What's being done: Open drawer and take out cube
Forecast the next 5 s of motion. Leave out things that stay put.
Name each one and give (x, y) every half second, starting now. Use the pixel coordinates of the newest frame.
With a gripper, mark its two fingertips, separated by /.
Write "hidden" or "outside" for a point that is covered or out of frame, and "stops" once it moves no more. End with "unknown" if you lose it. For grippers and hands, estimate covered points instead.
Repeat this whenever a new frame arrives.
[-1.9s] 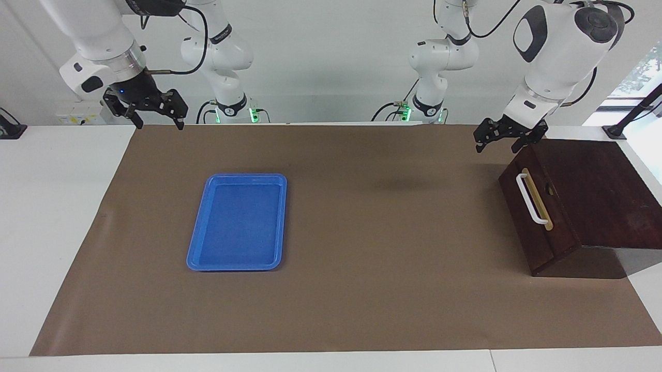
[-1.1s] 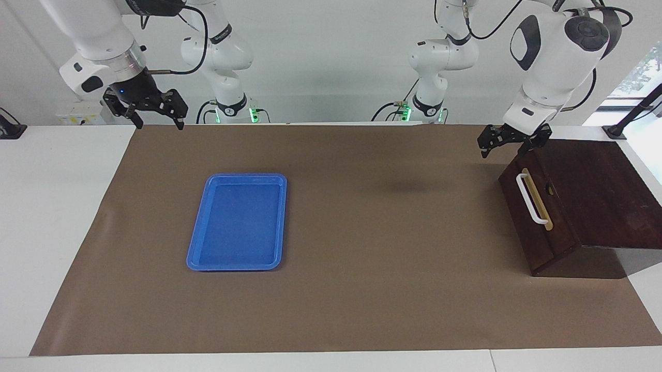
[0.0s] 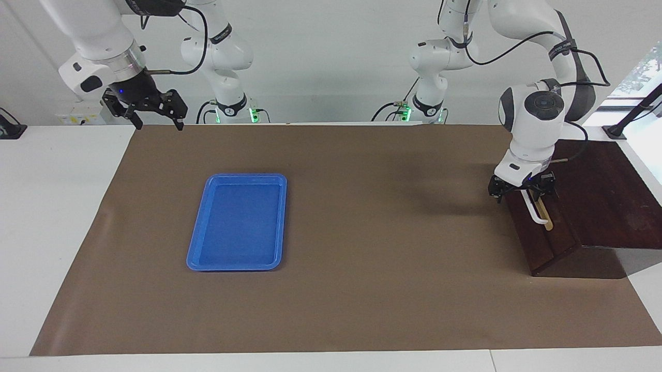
wooden drawer with white handle: (570, 200) (570, 200) (569, 201) (564, 201) (544, 201) (529, 200) stops
yellow cube: hidden hidden hidden (550, 194) (533, 194) (518, 193) stops
robot's left gripper: (501, 201)/(535, 198) (504, 203)/(538, 200) (500, 203)/(533, 201) (494, 203)/(528, 202) (471, 202)/(504, 203) (456, 200)/(488, 202) (454, 200)/(486, 202) (458, 193)/(492, 195) (472, 181)/(506, 176) (517, 188)/(530, 167) (538, 193)/(533, 167)

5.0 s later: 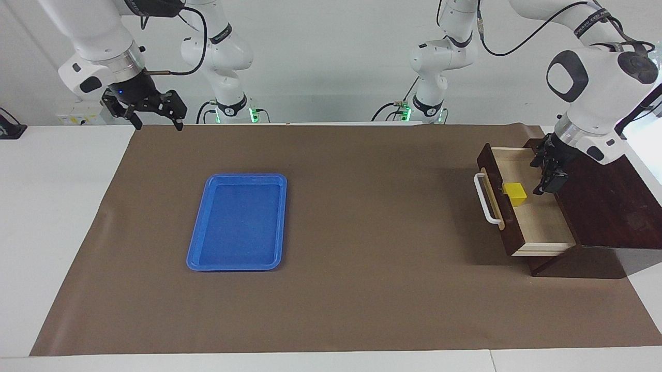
yellow cube: (514, 193) (514, 193) (514, 193) (514, 192) (520, 190) (520, 183) (455, 182) (408, 180) (402, 180) stops
robot's left gripper: (539, 192)/(535, 167) (534, 200)/(524, 174) (527, 203)/(516, 178) (522, 202)/(514, 184) (522, 201)/(516, 187) (534, 190)/(527, 174) (461, 191)/(456, 175) (417, 188)/(412, 172) (413, 188)/(408, 172) stops
robot's right gripper: (141, 127)/(179, 128) (142, 127)/(180, 128) (142, 127)/(180, 128) (142, 127)/(180, 128) (143, 128)/(180, 129) (181, 128)/(212, 135) (239, 128)/(259, 144) (299, 151)/(310, 173) (334, 160)/(342, 184) (364, 162)/(373, 187) (380, 169)/(388, 195)

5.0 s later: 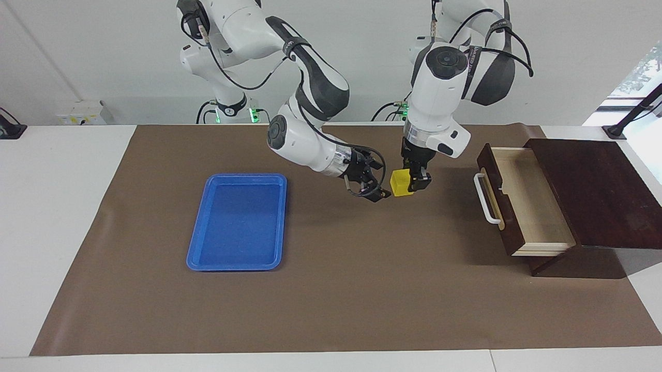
wooden drawer with white handle: (525, 200) (525, 200) (525, 200) (525, 200) (525, 200) (525, 200) (525, 200) (525, 200) (539, 200) (558, 200) (570, 200)
yellow cube: (402, 183) (403, 183) (402, 183) (402, 181) (402, 181) (401, 181) (396, 185) (351, 202) (313, 202) (281, 197) (261, 193)
robot's left gripper: (413, 190)/(407, 175) (415, 190)/(409, 175) (413, 190)/(407, 175) (413, 190)/(407, 174) (413, 189)/(407, 174) (413, 189)/(407, 173) (428, 196)/(418, 169) (468, 208)/(460, 182) (504, 208)/(497, 182) (541, 207)/(532, 182) (548, 207)/(539, 182)
robot's right gripper: (381, 169)/(388, 195) (386, 168)/(394, 194) (390, 174)/(397, 200) (394, 173)/(402, 198) (399, 180)/(403, 195) (399, 180)/(403, 195) (396, 182)/(400, 198) (350, 201)/(351, 219) (289, 199)/(290, 215) (260, 196)/(260, 210) (262, 191)/(263, 204)

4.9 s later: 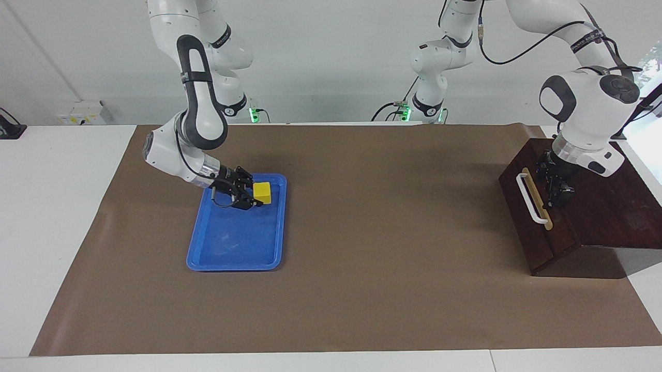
robot's left gripper: (548, 207)/(539, 182) (546, 201)/(542, 175) (525, 180)/(537, 160) (517, 157)/(545, 148) (497, 157)/(526, 150) (491, 147)/(523, 145) stops
robot's right gripper: (262, 192)/(262, 205) (265, 190)/(265, 203) (265, 189)/(265, 202) (267, 188)/(268, 200) (265, 183)/(266, 204) (269, 176)/(269, 199) (242, 158)/(252, 179) (190, 152)/(220, 157) (140, 136)/(180, 132) (136, 129)/(175, 125) (133, 137)/(173, 135)

